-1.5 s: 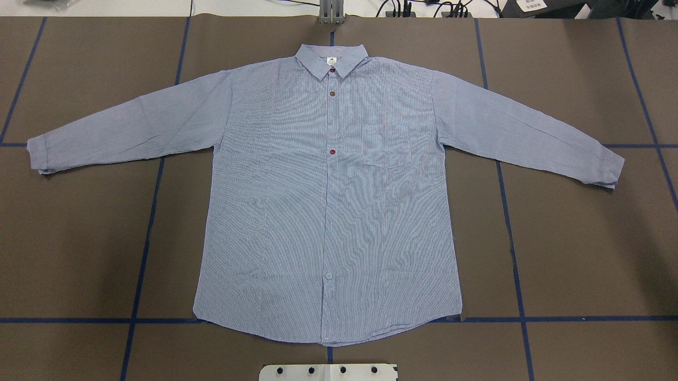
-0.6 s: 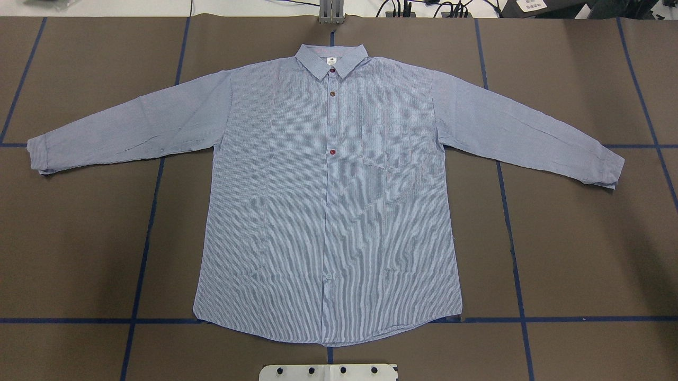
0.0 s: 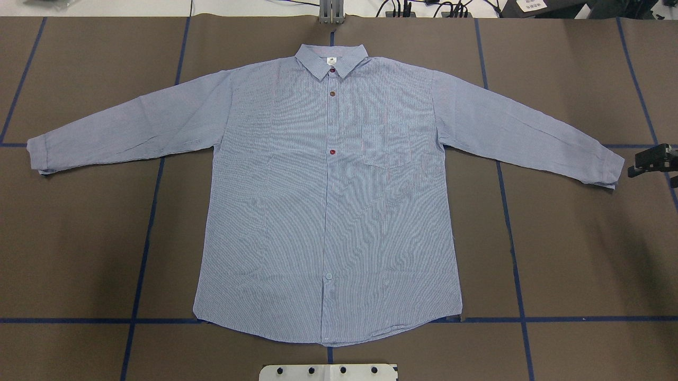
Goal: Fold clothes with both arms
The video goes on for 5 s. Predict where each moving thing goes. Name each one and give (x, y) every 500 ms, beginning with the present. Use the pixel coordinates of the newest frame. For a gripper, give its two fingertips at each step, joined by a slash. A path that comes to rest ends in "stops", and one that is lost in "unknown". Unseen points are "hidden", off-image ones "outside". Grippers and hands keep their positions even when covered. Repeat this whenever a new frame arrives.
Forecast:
light blue striped shirt: (327, 188) (327, 188) (327, 188) (327, 188) (327, 188) (327, 188) (325, 188) (321, 189) (316, 190) (311, 192) (308, 193)
robot's right gripper: (630, 174)/(669, 184) (607, 171)/(637, 188) (597, 171)/(625, 188) (591, 175)/(618, 191) (593, 176)/(618, 192) (601, 182)/(606, 185) (597, 166)/(597, 166) (527, 125)/(527, 126) (422, 111)/(423, 112) (327, 102)/(328, 103) (287, 107)/(288, 107)

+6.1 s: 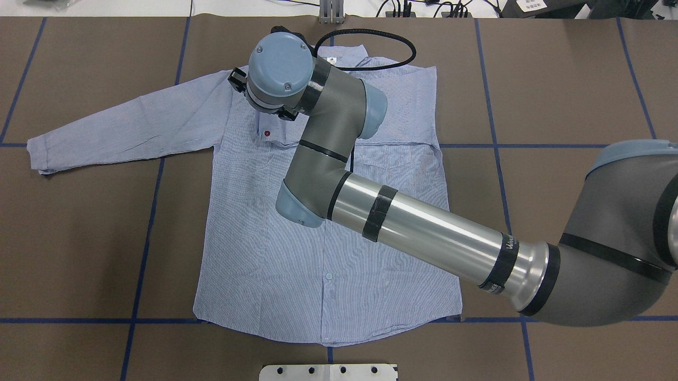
robot's left gripper: outside outside outside/(5, 123) (36, 155)/(69, 151) (18, 177)/(51, 167) (17, 172)/(49, 161) (25, 168)/(51, 159) (31, 168)/(49, 161) (44, 162)/(44, 162) (94, 109)/(94, 109) (193, 55)/(194, 55)
robot's right gripper: (253, 99)/(269, 108) (238, 78)/(275, 101) (273, 68)/(309, 94) (340, 84)/(375, 107) (367, 89)/(401, 112) (371, 88)/(404, 111) (373, 89)/(406, 112) (373, 89)/(407, 112) (372, 88)/(406, 111) (387, 84)/(421, 105) (444, 86)/(477, 105)

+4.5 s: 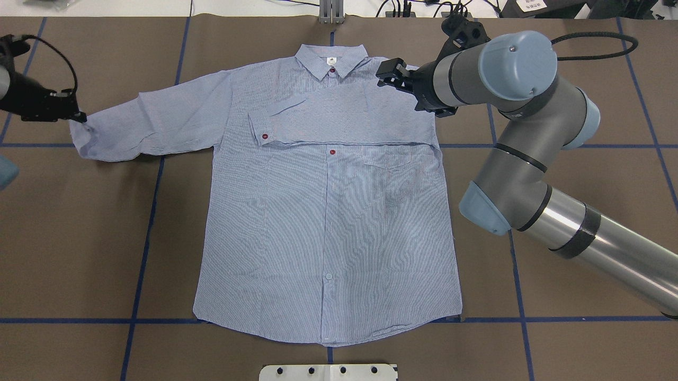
light blue striped shirt: (311, 194) (318, 197) (325, 200) stops
robot's left gripper: (88, 116)/(88, 116) (180, 54)/(181, 54) (305, 76)/(305, 76) (357, 104)/(360, 102) (355, 115)/(381, 100) (305, 137)/(340, 116) (274, 147)/(310, 124) (264, 145)/(300, 121) (260, 142)/(295, 119) stops
robot's right gripper: (384, 83)/(418, 105) (438, 86)/(472, 105) (504, 97)/(539, 116) (531, 107)/(568, 123) (529, 114)/(566, 131) (488, 151)/(523, 168) (442, 235)/(475, 258) (437, 286)/(470, 312) (441, 290)/(472, 315) (444, 294)/(470, 315) (443, 300)/(469, 319)

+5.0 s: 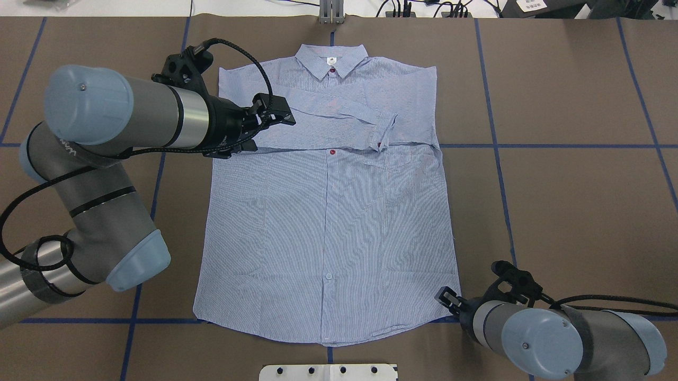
robot's left gripper: (257, 144)/(292, 120) (257, 146)/(291, 123) (249, 158)/(284, 135) (217, 230)/(256, 211) (185, 274)/(223, 256) (188, 298)/(217, 283) (192, 308)/(216, 294) (186, 309)/(209, 296) (186, 315)/(207, 303) (197, 311)/(201, 309) (194, 309)/(194, 309)
robot's right gripper: (443, 300)/(469, 319) (451, 306)/(460, 312) (453, 308)/(453, 309) (453, 308)/(453, 308) (454, 307)/(454, 308) stops

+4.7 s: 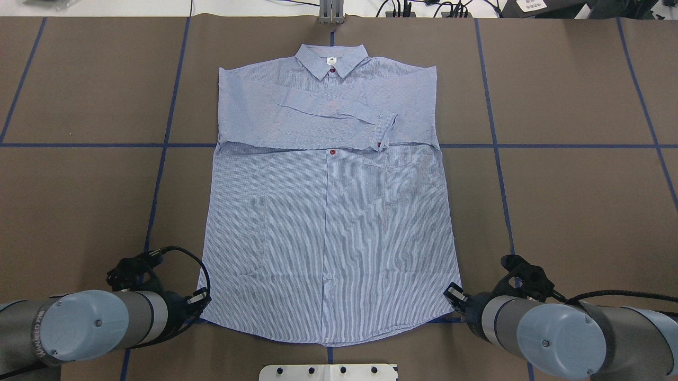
light blue striped shirt: (328, 201) (325, 206) (325, 208) (325, 179) (325, 147) (325, 133) (324, 126) stops
robot's left gripper: (199, 309)/(199, 309) (188, 312)/(188, 311) (188, 313)/(188, 313) (215, 224)/(215, 224) (197, 126)/(197, 126) (191, 76)/(191, 76) (209, 67)/(209, 66) (215, 61)/(215, 61) (202, 64)/(212, 53) (193, 55)/(211, 37) (190, 51)/(208, 31)
robot's right gripper: (457, 305)/(457, 305) (459, 303)/(459, 303) (474, 293)/(474, 293) (453, 220)/(454, 220) (452, 125)/(453, 125) (453, 72)/(454, 72) (436, 65)/(436, 66) (430, 69)/(431, 69) (430, 64)/(430, 65) (429, 25)/(438, 50) (433, 69)/(448, 107)

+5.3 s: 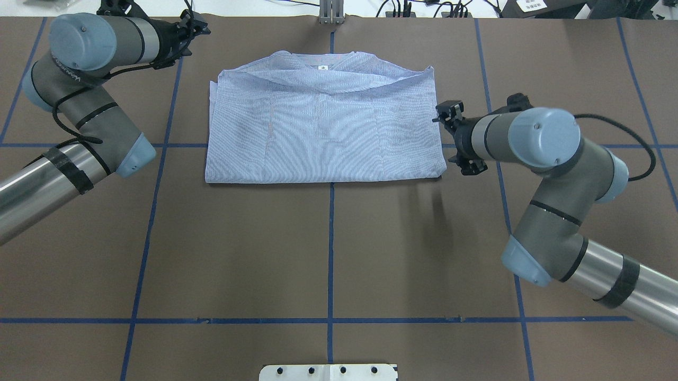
light blue striped shirt: (324, 122) (324, 122) (323, 122) (323, 122) (336, 145) (371, 203) (375, 218) stops
robot's left gripper: (190, 50)/(207, 31) (189, 50)/(206, 31) (186, 52)/(204, 33) (186, 53)/(203, 34) (189, 53)/(206, 33) (196, 71)/(213, 49) (211, 139)/(228, 116) (239, 189)/(258, 168) (244, 200)/(264, 180) (248, 203)/(266, 185) (253, 188)/(257, 185)
robot's right gripper: (436, 121)/(451, 157) (431, 146)/(446, 180) (432, 148)/(445, 178) (433, 158)/(437, 165) (441, 174)/(442, 175) (451, 299)/(453, 301) (444, 334)/(468, 359) (429, 258)/(462, 301) (426, 251)/(459, 294) stops

